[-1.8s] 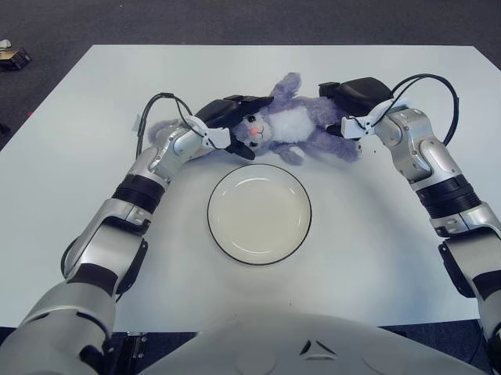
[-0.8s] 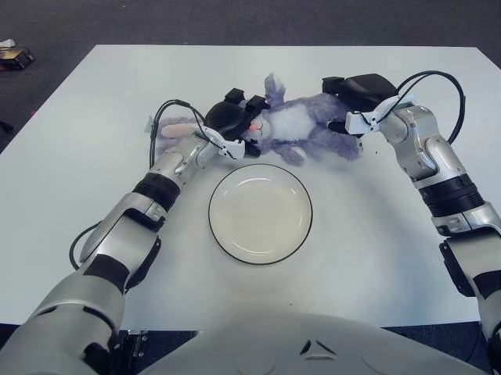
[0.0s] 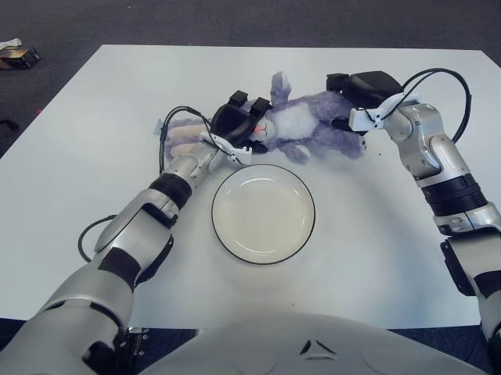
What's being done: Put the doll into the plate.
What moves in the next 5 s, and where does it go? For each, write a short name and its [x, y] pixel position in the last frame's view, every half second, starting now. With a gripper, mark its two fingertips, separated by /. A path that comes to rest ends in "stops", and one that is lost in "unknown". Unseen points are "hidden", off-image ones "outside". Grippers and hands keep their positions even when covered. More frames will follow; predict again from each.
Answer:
purple plush rabbit doll: [277, 127] [274, 127] [268, 127] [260, 122] [256, 111] [255, 107] [256, 108] [258, 110] [263, 119] [266, 141] [267, 162]
left gripper: [266, 151]/[270, 109] [261, 148]/[266, 108] [254, 148]/[259, 109] [244, 141]/[252, 104] [230, 127]/[243, 90] [221, 122]/[239, 85] [218, 124]/[239, 85] [215, 126]/[239, 85] [218, 137]/[243, 93] [218, 159]/[247, 115] [220, 180]/[250, 137]
right gripper: [332, 123]/[328, 90] [330, 122]/[326, 89] [328, 122]/[324, 90] [325, 119]/[321, 88] [327, 108]/[319, 76] [332, 100]/[316, 69] [334, 101]/[314, 68] [336, 103]/[312, 67] [337, 107]/[314, 70] [333, 127]/[314, 89] [339, 142]/[317, 111]

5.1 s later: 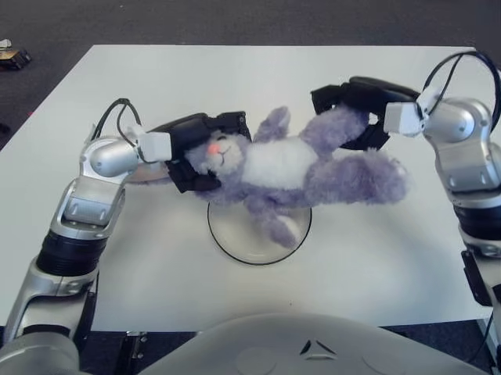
purple plush rabbit doll: [268, 166] [266, 177] [265, 174] [265, 171] [263, 174] [260, 183] [259, 183] [260, 183] [259, 189] [260, 198] [259, 198]
left gripper: [220, 184]/[250, 141] [220, 192]/[251, 151] [223, 192]/[254, 146] [226, 192]/[256, 142] [228, 183]/[258, 133] [230, 169]/[260, 122] [221, 151]/[256, 104] [201, 104]/[230, 54] [184, 60]/[195, 11] [190, 42]/[178, 3] [188, 56]/[168, 20]
right gripper: [340, 145]/[317, 115] [339, 159]/[317, 128] [338, 158]/[310, 120] [337, 158]/[303, 112] [339, 158]/[302, 103] [342, 159]/[305, 93] [350, 149]/[313, 80] [357, 128]/[323, 59] [361, 103]/[342, 34] [362, 72]/[359, 20] [361, 44]/[375, 11]

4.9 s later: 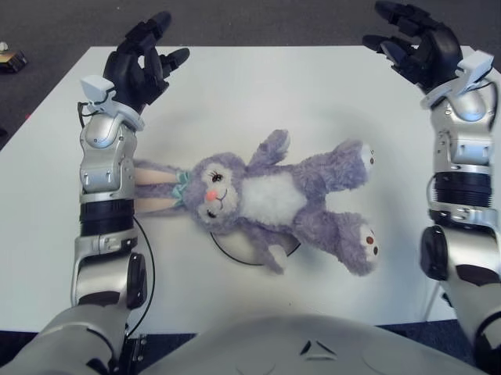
purple plush rabbit doll: [259, 198] [260, 197] [261, 195] [258, 190] [256, 183] [256, 184] [257, 184] [258, 184] [259, 184] stops
left gripper: [188, 52]/[168, 14] [186, 75]/[167, 45] [186, 95]/[167, 70] [182, 106]/[166, 81] [182, 128]/[167, 103] [192, 140]/[178, 114] [197, 146]/[185, 120] [199, 152]/[189, 125] [202, 155]/[191, 128] stops
right gripper: [362, 40]/[375, 5] [356, 62]/[373, 34] [352, 84]/[371, 60] [354, 91]/[371, 70] [353, 103]/[366, 81] [352, 114]/[362, 93] [349, 124]/[355, 105] [347, 130]/[352, 111] [344, 136]/[349, 115] [342, 141]/[348, 118] [341, 145]/[348, 118]

